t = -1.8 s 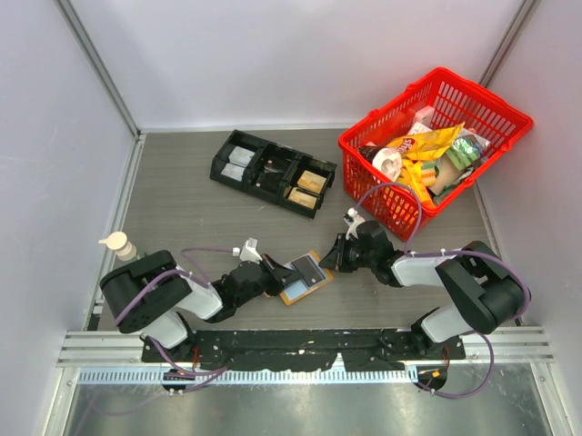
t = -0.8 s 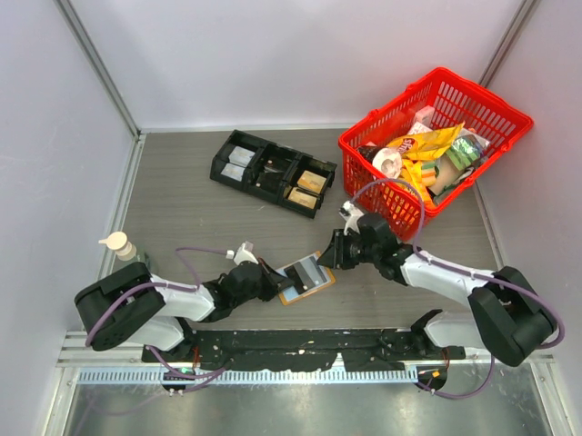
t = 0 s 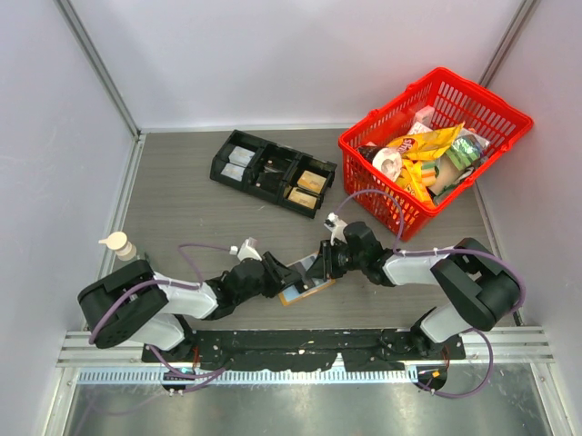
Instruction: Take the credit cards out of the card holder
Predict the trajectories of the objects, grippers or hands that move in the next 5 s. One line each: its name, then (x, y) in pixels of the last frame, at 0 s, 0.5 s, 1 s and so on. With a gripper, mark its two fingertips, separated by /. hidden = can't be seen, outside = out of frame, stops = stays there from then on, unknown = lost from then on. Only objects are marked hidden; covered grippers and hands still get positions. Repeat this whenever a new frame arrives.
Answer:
black credit card: (299, 276) (297, 276) (286, 273) (283, 256) (292, 265) (293, 269) (289, 240) (282, 191) (272, 180) stops
robot's left gripper: (293, 280)/(300, 275) (298, 277)/(298, 276) (285, 273)/(285, 273) (282, 258)/(282, 258) (289, 269)/(289, 269) (292, 274)/(292, 274) (253, 210)/(274, 235) (161, 195)/(200, 190) (151, 193)/(189, 184) (148, 193)/(186, 184) (153, 192)/(191, 184)
robot's right gripper: (307, 274)/(310, 274) (307, 274)/(310, 274) (310, 269)/(318, 266) (310, 250)/(321, 235) (305, 266)/(305, 244) (298, 266)/(298, 263) (292, 239)/(292, 239) (288, 181)/(288, 181) (276, 171)/(276, 171) (269, 173)/(270, 173) (267, 174)/(279, 175)

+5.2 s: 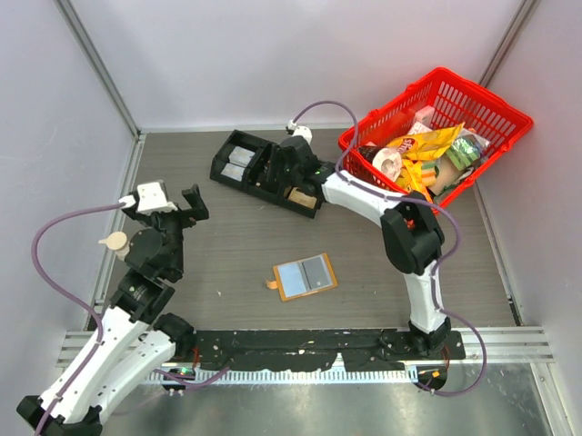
robot's left gripper: (159, 191)/(197, 184) (218, 191)/(250, 191) (277, 244)/(302, 244) (279, 272)/(298, 271) (278, 281)/(293, 279) stops
robot's right gripper: (268, 173)/(286, 174) (303, 195)/(326, 193) (324, 246)/(338, 244) (319, 267)/(328, 266) (318, 272)/(326, 272) (319, 272)/(326, 271) (311, 277)/(316, 276) (311, 269)/(323, 266) (321, 270)/(333, 268) (321, 272)/(331, 270) (318, 275)/(326, 273)

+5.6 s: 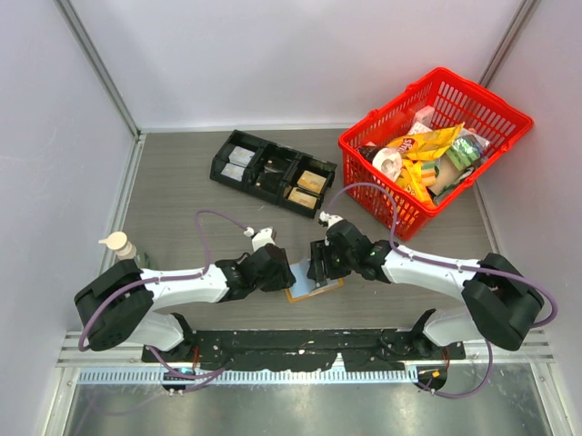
orange card holder: (313, 278) (309, 279) (305, 279) (302, 280) (302, 280) (302, 280) (302, 280) (302, 279) (299, 280) (295, 281) (292, 282)
black credit card: (321, 272) (317, 273) (313, 274) (310, 274) (310, 274) (308, 274) (307, 273) (309, 273) (306, 274) (301, 276) (297, 277)
robot's left gripper: (283, 281)/(294, 279) (281, 282)/(298, 278) (260, 273)/(278, 267) (281, 273)/(295, 269) (291, 276)/(302, 271) (297, 276)/(306, 271) (299, 274)/(303, 271) (301, 274)/(303, 273) (302, 277)/(305, 274) (298, 275)/(298, 275) (289, 278)/(289, 278)
robot's right gripper: (308, 276)/(323, 272) (299, 274)/(319, 268) (308, 268)/(324, 264) (314, 265)/(319, 264) (315, 271)/(318, 270) (313, 271)/(316, 270) (313, 270)/(316, 269) (313, 268)/(316, 268) (312, 267)/(315, 267) (309, 265)/(309, 265) (309, 267)/(310, 267)

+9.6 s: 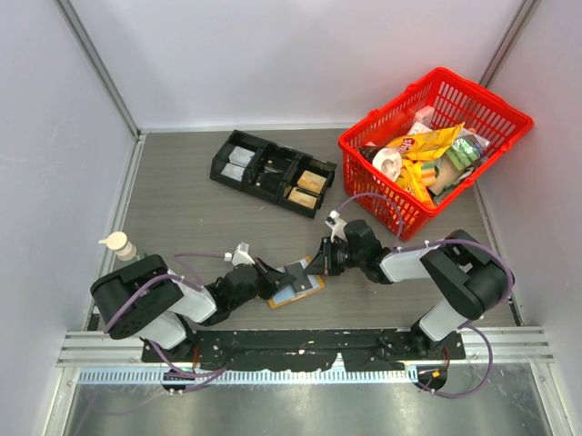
robot's left gripper: (293, 277)/(293, 277) (285, 278)/(285, 278) (281, 280)/(281, 280) (291, 278)/(291, 278) (293, 278)/(293, 278) (289, 280)/(290, 280) (287, 280)/(288, 278) (288, 281)/(288, 280) (286, 280)/(286, 280) (278, 284)/(283, 279) (285, 283)/(289, 279)

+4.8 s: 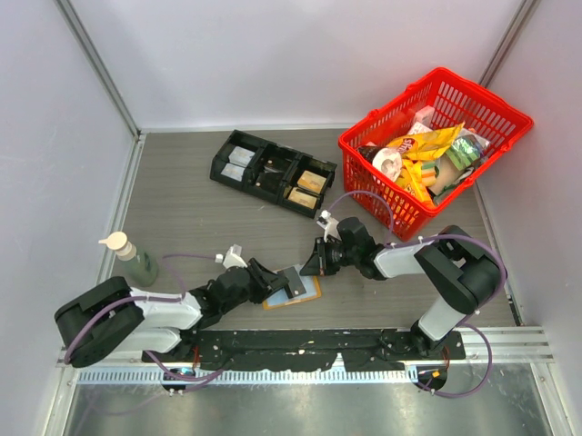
black credit card: (292, 282) (290, 282) (278, 283) (273, 268) (276, 264) (286, 267) (290, 253) (288, 200) (276, 173) (271, 179) (269, 181)
robot's left gripper: (281, 284)/(286, 279) (286, 281)/(286, 281) (274, 282)/(274, 282) (268, 262)/(268, 262) (280, 266)/(280, 266) (291, 270)/(291, 270) (284, 248)/(289, 262) (198, 188)/(234, 196) (158, 191)/(198, 185) (154, 189)/(194, 182) (163, 188)/(202, 184)
robot's right gripper: (303, 274)/(303, 274) (302, 274)/(302, 274) (302, 273)/(302, 273) (310, 265)/(316, 263) (309, 253)/(316, 231) (299, 271)/(299, 253) (296, 257)/(296, 257) (292, 193)/(292, 193) (274, 173)/(274, 173) (266, 177)/(271, 177) (277, 169)/(288, 170)

